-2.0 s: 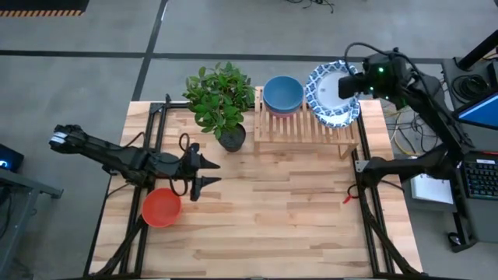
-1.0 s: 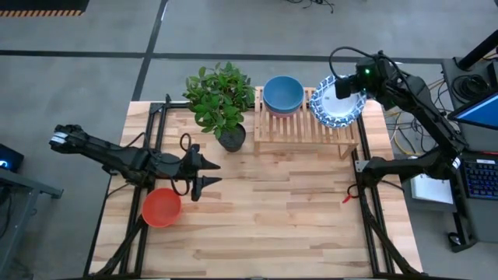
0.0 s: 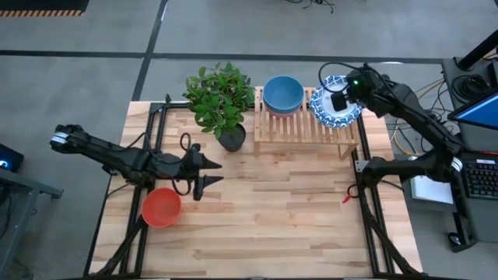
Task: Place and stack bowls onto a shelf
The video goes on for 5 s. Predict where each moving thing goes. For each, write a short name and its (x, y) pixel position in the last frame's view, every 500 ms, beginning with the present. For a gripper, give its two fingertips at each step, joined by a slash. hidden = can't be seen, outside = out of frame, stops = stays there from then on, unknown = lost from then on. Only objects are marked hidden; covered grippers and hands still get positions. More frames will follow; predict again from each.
robot's right gripper: (351, 88)/(351, 88) (352, 85)/(352, 85) (347, 85)/(347, 85) (334, 87)/(334, 87) (340, 77)/(340, 77) (328, 83)/(328, 83) (336, 75)/(339, 74) (335, 76)/(343, 70) (334, 72)/(342, 66) (343, 69)/(347, 67) (344, 76)/(344, 76)

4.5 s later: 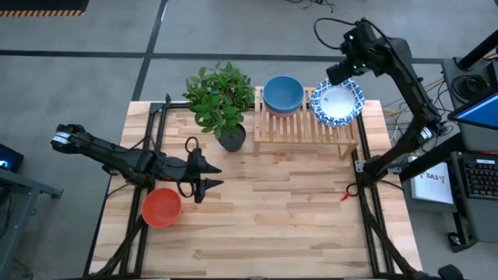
red bowl: (162, 208) (162, 208) (162, 208) (162, 208) (162, 208) (162, 208) (162, 208) (162, 208) (165, 207) (180, 203) (200, 208)
robot's left gripper: (222, 172)/(224, 181) (221, 173)/(222, 182) (221, 173)/(223, 182) (221, 173)/(223, 182) (221, 175)/(222, 184) (203, 210)/(205, 216) (184, 214)/(188, 220) (178, 209)/(182, 214) (180, 212)/(183, 216) (187, 219)/(187, 219) (204, 216)/(204, 216)
robot's right gripper: (343, 69)/(347, 67) (344, 76)/(344, 76) (343, 80)/(343, 80) (342, 81)/(342, 81) (338, 81)/(338, 81) (323, 104)/(323, 104) (305, 128)/(305, 128) (297, 135)/(297, 135) (293, 146)/(293, 146) (282, 166)/(282, 166) (251, 205)/(250, 199)

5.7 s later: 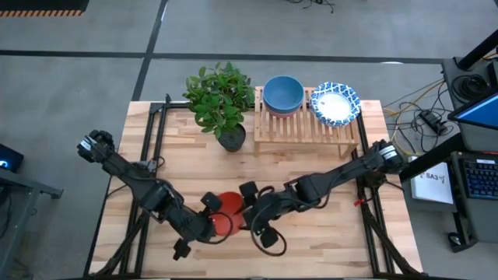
red bowl: (228, 214) (234, 204) (246, 185) (275, 126) (293, 75) (290, 75) (286, 87) (281, 94) stops
robot's left gripper: (216, 234)/(216, 234) (225, 226)/(225, 226) (226, 209)/(222, 218) (215, 188)/(212, 199) (209, 182)/(207, 194) (209, 181)/(207, 194) (209, 181)/(208, 193) stops
robot's right gripper: (239, 225)/(234, 212) (239, 226)/(238, 224) (244, 216)/(243, 215) (266, 159)/(266, 159) (277, 90)/(277, 90) (276, 90)/(276, 90) (271, 100)/(272, 97) (270, 106)/(272, 101) (269, 104)/(270, 102) (270, 102)/(270, 102) (268, 93)/(268, 93)

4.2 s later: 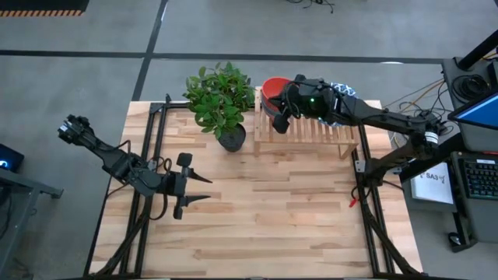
robot's left gripper: (212, 183)/(211, 195) (212, 180)/(211, 192) (212, 179)/(212, 192) (210, 178)/(209, 190) (199, 165)/(199, 174) (187, 157)/(188, 162) (188, 156)/(188, 160) (193, 160)/(194, 164) (193, 155)/(194, 158) stops
robot's right gripper: (269, 99)/(269, 99) (270, 100)/(270, 100) (263, 98)/(263, 98) (271, 106)/(271, 106) (290, 133)/(290, 133) (305, 143)/(305, 143) (314, 149)/(314, 149) (314, 155)/(314, 155) stops

